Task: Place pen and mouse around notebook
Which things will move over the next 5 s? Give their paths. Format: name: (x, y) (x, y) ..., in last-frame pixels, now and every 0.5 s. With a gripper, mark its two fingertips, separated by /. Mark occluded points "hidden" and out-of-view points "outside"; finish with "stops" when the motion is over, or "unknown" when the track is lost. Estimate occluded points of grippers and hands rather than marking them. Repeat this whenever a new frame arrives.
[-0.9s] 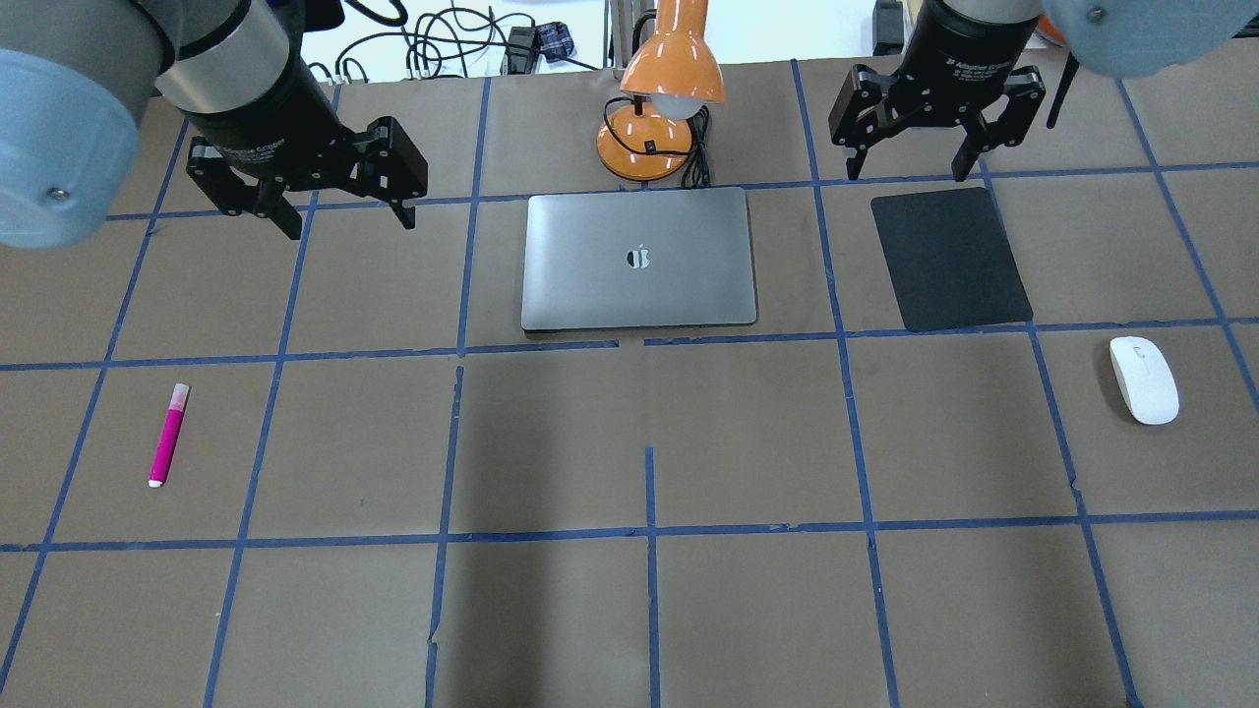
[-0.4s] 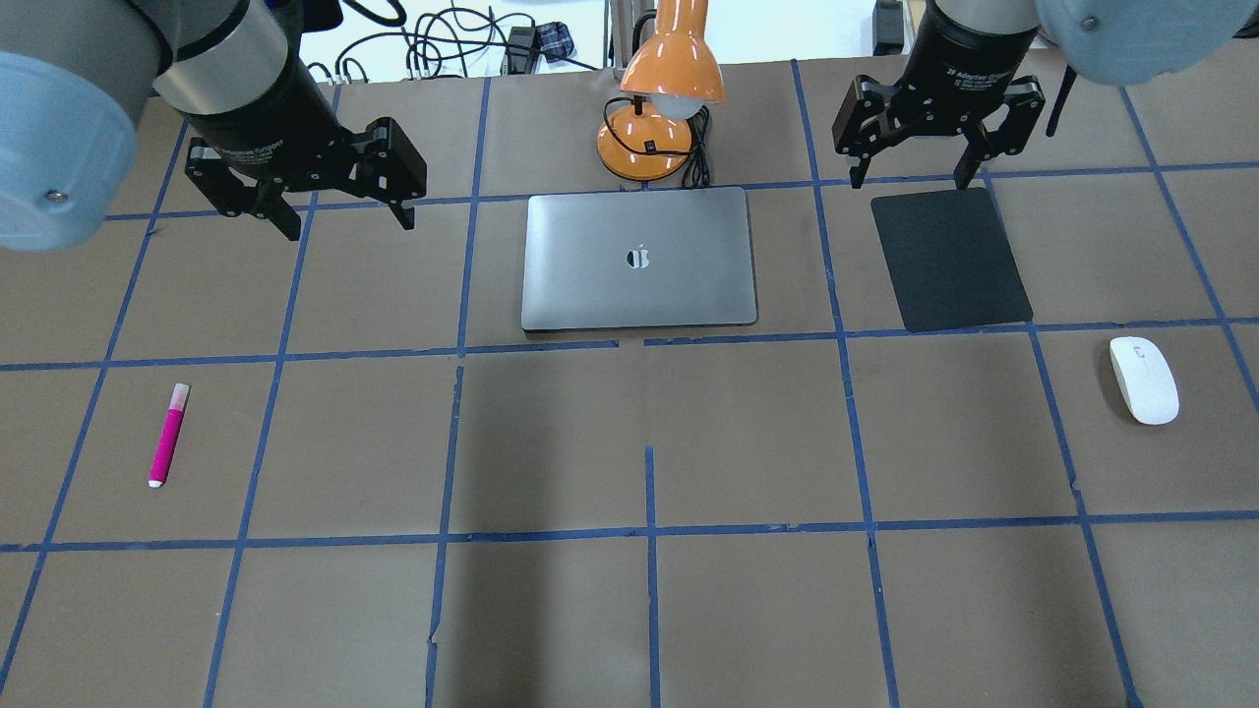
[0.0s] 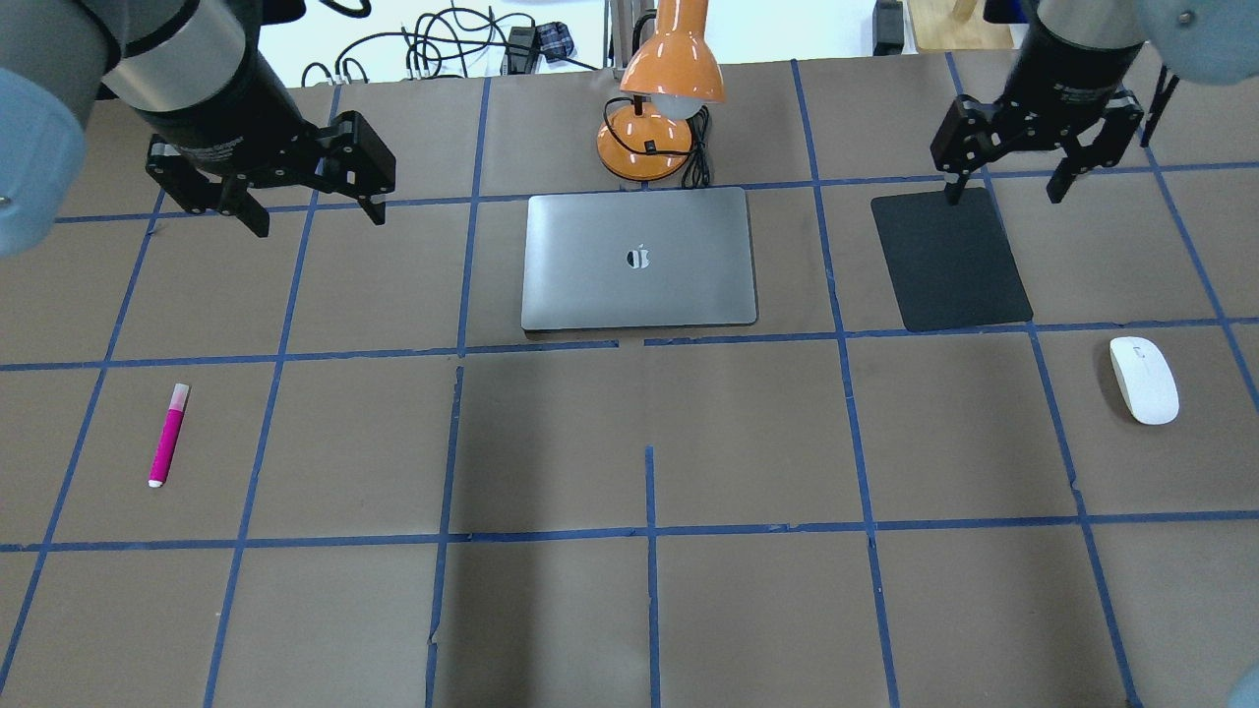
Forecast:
pink marker pen: (169, 435) (169, 435) (169, 435) (169, 435) (169, 435) (169, 435) (211, 418) (324, 389) (475, 405) (604, 427) (615, 446)
white computer mouse: (1143, 380) (1143, 380) (1143, 380) (1143, 380) (1143, 380) (1143, 380) (1137, 341) (1072, 269) (999, 247) (946, 236) (945, 236)
robot's left gripper: (271, 228)/(376, 216) (119, 290)/(206, 287) (115, 425)/(183, 426) (134, 443)/(195, 444) (161, 446)/(186, 446) (166, 444)/(180, 444) (181, 438)/(194, 436) (328, 400)/(341, 393) (513, 393)/(521, 382) (623, 436)/(626, 422) (653, 447)/(655, 433)
robot's right gripper: (950, 197)/(1044, 196) (1093, 266)/(1178, 262) (1121, 353)/(1203, 348) (1116, 375)/(1194, 369) (1109, 383)/(1184, 377) (1113, 388)/(1184, 381) (1121, 373)/(1171, 368) (1050, 275)/(1099, 270) (938, 242)/(981, 236) (924, 246)/(966, 240) (925, 212)/(994, 202)

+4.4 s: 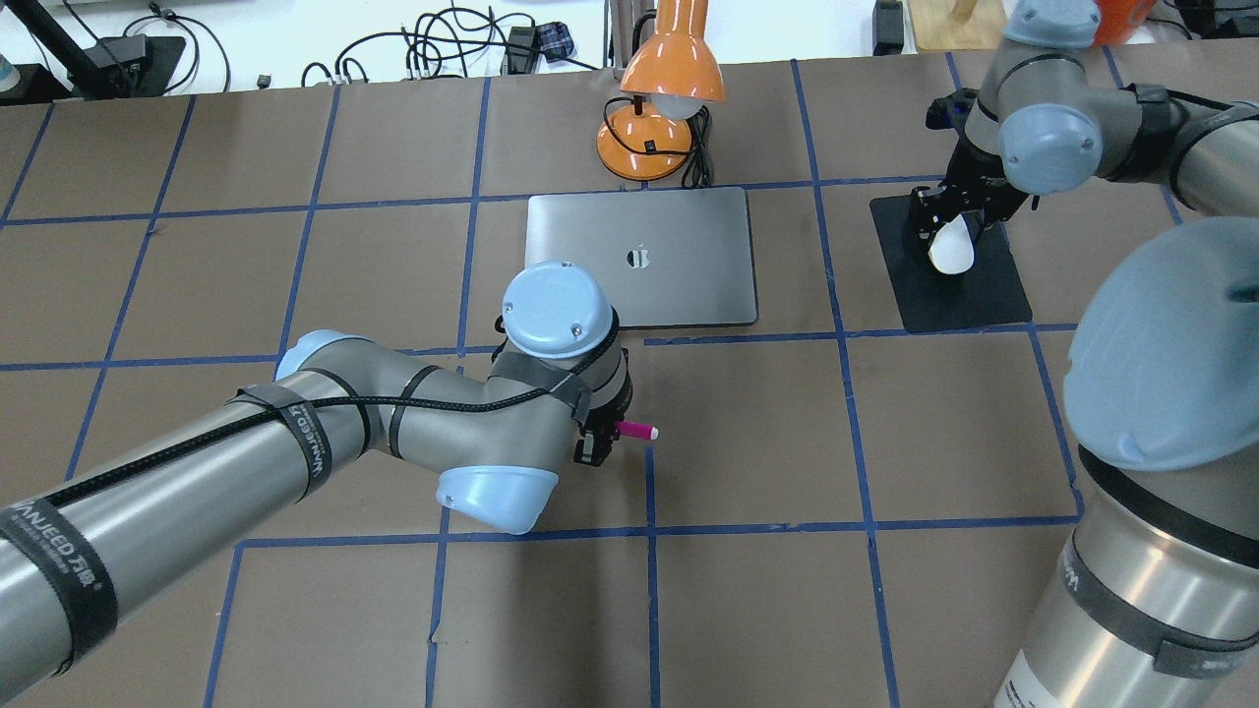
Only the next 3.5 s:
pink marker pen: (602, 425) (614, 443) (625, 462) (635, 478) stops
robot's left gripper: (613, 433)/(617, 420) (652, 445)/(654, 431) (651, 453)/(657, 410) (600, 400)/(638, 333) (459, 331)/(542, 283) (305, 290)/(406, 268) (261, 274)/(365, 258) (261, 278)/(365, 261)
robot's right gripper: (924, 246)/(966, 241) (924, 217)/(991, 207) (908, 189)/(984, 176) (892, 183)/(988, 176) (910, 204)/(1018, 198) (902, 195)/(1007, 194) (898, 178)/(999, 175) (898, 179)/(1000, 175)

